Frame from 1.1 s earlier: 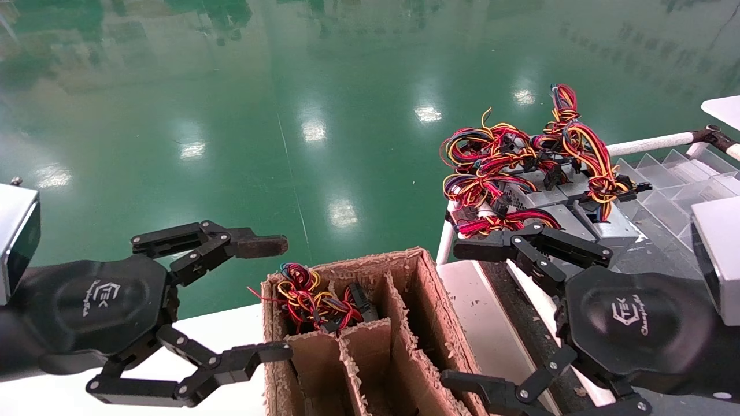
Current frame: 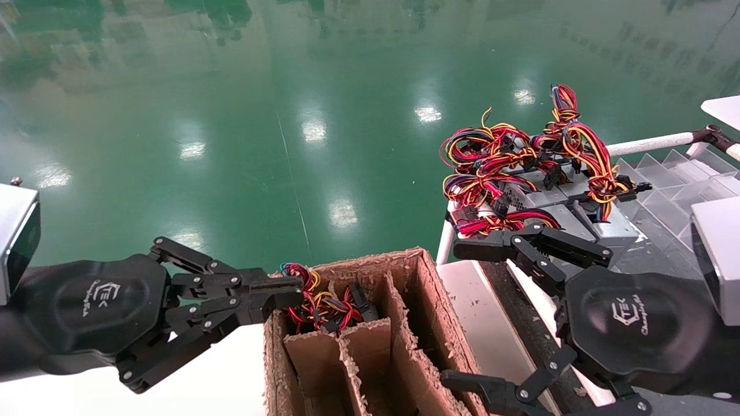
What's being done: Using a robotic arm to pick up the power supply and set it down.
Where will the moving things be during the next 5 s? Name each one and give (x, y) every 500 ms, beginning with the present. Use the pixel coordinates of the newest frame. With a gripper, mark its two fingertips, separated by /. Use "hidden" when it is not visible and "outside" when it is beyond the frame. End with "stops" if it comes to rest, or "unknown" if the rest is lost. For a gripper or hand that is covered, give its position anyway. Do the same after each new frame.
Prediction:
grey power supply with coloured wires: (354, 318) (354, 318) (354, 318) (354, 318) (354, 318) (353, 318) (350, 318) (354, 312) (372, 284) (472, 184) (621, 130)
robot's left gripper: (304, 300)/(304, 283) (304, 295)/(304, 287) (303, 309)/(302, 275) (294, 336)/(293, 254) (283, 356)/(283, 241) stops
robot's right gripper: (446, 376)/(453, 273) (446, 375)/(453, 273) (412, 351)/(429, 277) (341, 359)/(363, 302) (322, 347)/(342, 301) (323, 335)/(335, 308) (327, 324)/(332, 314) (333, 298)/(336, 292) (365, 227)/(368, 222) (490, 69)/(493, 65) outside

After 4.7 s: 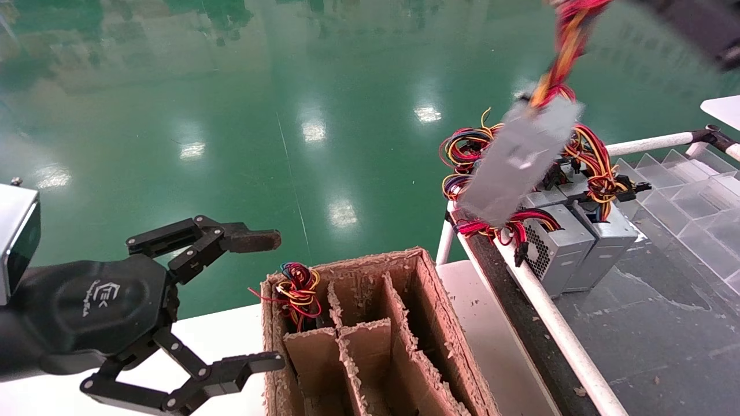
grey power supply with coloured wires: (523, 148) (687, 118) (726, 208) (674, 234) (651, 241) (647, 233) (643, 227) (638, 223) stops
robot's right gripper: (577, 1)/outside outside outside (738, 132)/outside (701, 129)/(703, 128) (697, 126)/(699, 125) (689, 130)/(694, 128) (689, 117)/(704, 112) (688, 101)/(711, 90) (633, 132)/(658, 103) (564, 186)/(585, 139)

